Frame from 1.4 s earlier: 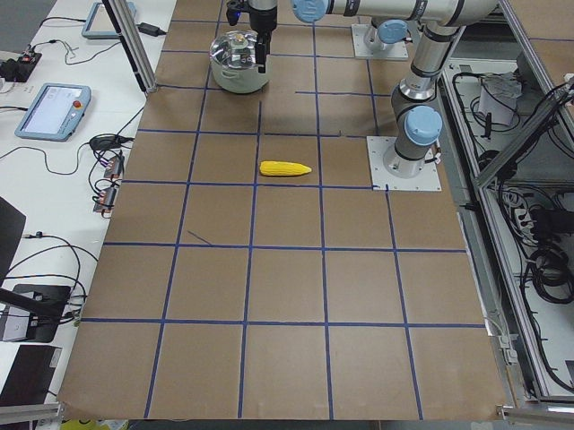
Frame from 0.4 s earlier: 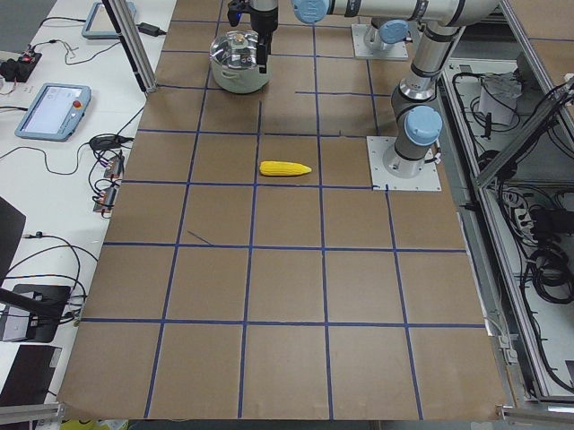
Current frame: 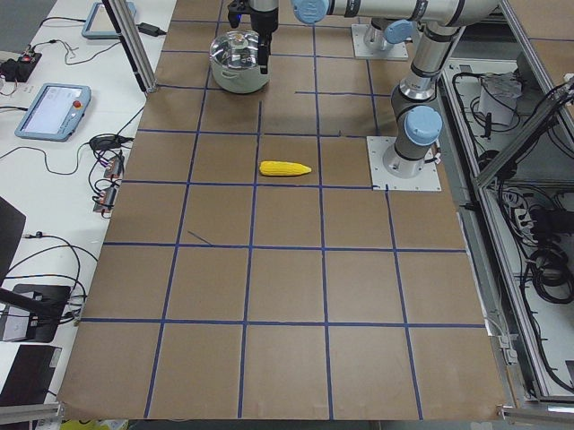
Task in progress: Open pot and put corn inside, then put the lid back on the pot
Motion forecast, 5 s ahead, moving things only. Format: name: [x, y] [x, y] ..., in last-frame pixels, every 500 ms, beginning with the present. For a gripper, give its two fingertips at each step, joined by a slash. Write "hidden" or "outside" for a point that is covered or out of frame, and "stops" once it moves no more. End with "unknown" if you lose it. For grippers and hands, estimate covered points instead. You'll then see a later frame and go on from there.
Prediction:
yellow corn cob: [283, 168] [283, 168] [283, 168] [283, 168] [283, 168] [283, 168] [283, 168] [283, 168] [283, 168] [283, 163] [281, 156]
glass pot lid: [239, 48] [239, 48] [239, 48] [239, 48] [239, 48] [239, 42] [242, 31] [261, 3] [271, 1] [275, 0] [276, 0]
left gripper: [234, 28]/[235, 21] [236, 33]/[237, 27] [238, 38]/[239, 32] [240, 43]/[240, 37] [240, 43]/[240, 38] [240, 37]/[240, 32] [239, 30]/[239, 26] outside outside outside outside
right gripper: [264, 74]/[264, 67] [264, 75]/[264, 68] [264, 76]/[264, 68] [264, 76]/[264, 69] [264, 77]/[264, 70] [263, 83]/[263, 76] [264, 97]/[264, 88] [268, 138]/[268, 129] [272, 164]/[272, 155] [272, 168]/[272, 159] [271, 159]/[271, 151]

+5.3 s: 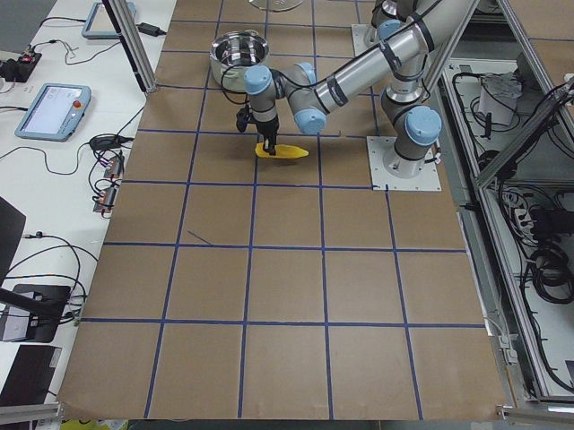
yellow corn cob: [281, 151] [266, 110] [252, 68] [242, 47] [239, 49] [239, 54] [239, 59] stops
glass pot lid: [276, 0] hidden hidden hidden hidden hidden hidden hidden hidden [239, 37] [238, 42]
right gripper: [270, 155]/[270, 147] [256, 113]/[256, 106] [243, 71]/[243, 65] [233, 50]/[233, 43] [230, 51]/[230, 45] [230, 57]/[230, 50] [229, 62]/[229, 55] [233, 65]/[233, 58] [244, 65]/[244, 58] [256, 65]/[256, 58] [258, 67]/[258, 60]

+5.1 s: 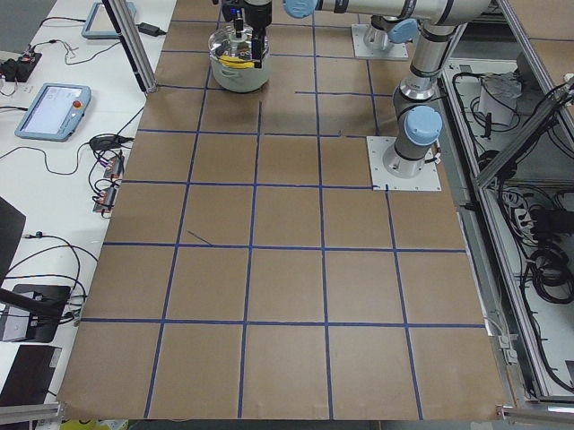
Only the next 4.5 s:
left gripper: [239, 38]/[239, 33] [239, 40]/[239, 36] [239, 41]/[239, 37] [239, 42]/[239, 38] [238, 43]/[238, 38] [237, 42]/[237, 37] [235, 38]/[235, 31] [230, 27]/[231, 21] stops

